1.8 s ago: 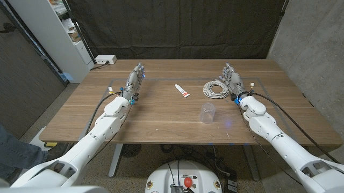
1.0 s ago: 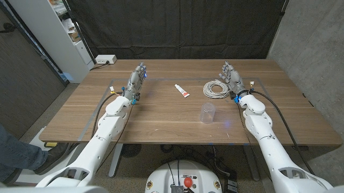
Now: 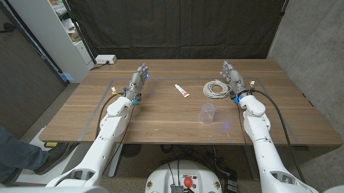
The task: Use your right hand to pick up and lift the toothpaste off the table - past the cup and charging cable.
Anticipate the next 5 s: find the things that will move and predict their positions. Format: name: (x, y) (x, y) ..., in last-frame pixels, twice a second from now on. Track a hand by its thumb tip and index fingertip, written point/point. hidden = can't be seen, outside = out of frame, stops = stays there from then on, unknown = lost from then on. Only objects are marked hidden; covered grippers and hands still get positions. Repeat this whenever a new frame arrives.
right robot hand: (225, 61)/(224, 64) (222, 61)/(223, 63) (219, 61)/(222, 62) (217, 60)/(220, 60) (214, 60)/(218, 58) (210, 60)/(215, 57) (206, 61)/(212, 57) (202, 61)/(209, 56) (198, 63)/(205, 56) (195, 64)/(202, 56) (192, 66)/(199, 57)

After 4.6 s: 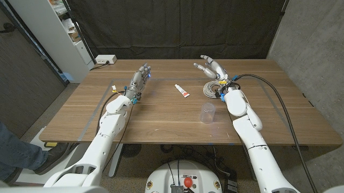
right robot hand: (195, 64)/(201, 56) (192, 66)/(199, 57) (189, 67)/(197, 58) (187, 69)/(195, 58) (185, 71)/(193, 60) (182, 72)/(191, 61) (181, 73)/(190, 62) (180, 75)/(189, 64) (178, 76)/(188, 66) (177, 78)/(186, 68) (176, 80)/(185, 70)

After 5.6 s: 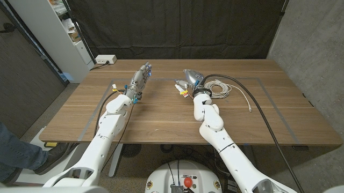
right robot hand: (175, 80)/(184, 71) (175, 81)/(184, 72) (174, 83)/(183, 73) (173, 84)/(182, 75) (173, 85)/(182, 76) (173, 85)/(182, 78) (174, 86)/(182, 79) (174, 88)/(182, 81) (175, 89)/(182, 82) (175, 90)/(183, 84) (175, 91)/(183, 85)

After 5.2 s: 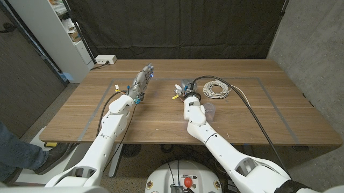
white and red toothpaste tube: (182, 91) (182, 91) (182, 91) (182, 91) (182, 91) (182, 91) (182, 90) (182, 90) (182, 89) (181, 86) (180, 83)
right robot hand: (175, 91)/(183, 86) (175, 92)/(183, 87) (176, 93)/(183, 88) (177, 92)/(183, 89) (178, 92)/(183, 89) (178, 92)/(184, 89) (179, 92)/(184, 89) (179, 91)/(184, 88) (179, 90)/(183, 87) (179, 88)/(183, 85) (178, 85)/(182, 82)

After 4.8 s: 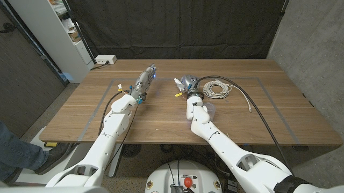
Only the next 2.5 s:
white and red toothpaste tube: (181, 85) (180, 81) (178, 77) (178, 75) (178, 73) (177, 72)
right robot hand: (178, 86)/(183, 83) (177, 83)/(182, 79) (176, 79)/(181, 76) (176, 77)/(180, 73) (176, 75)/(180, 71) (175, 73)/(180, 70)

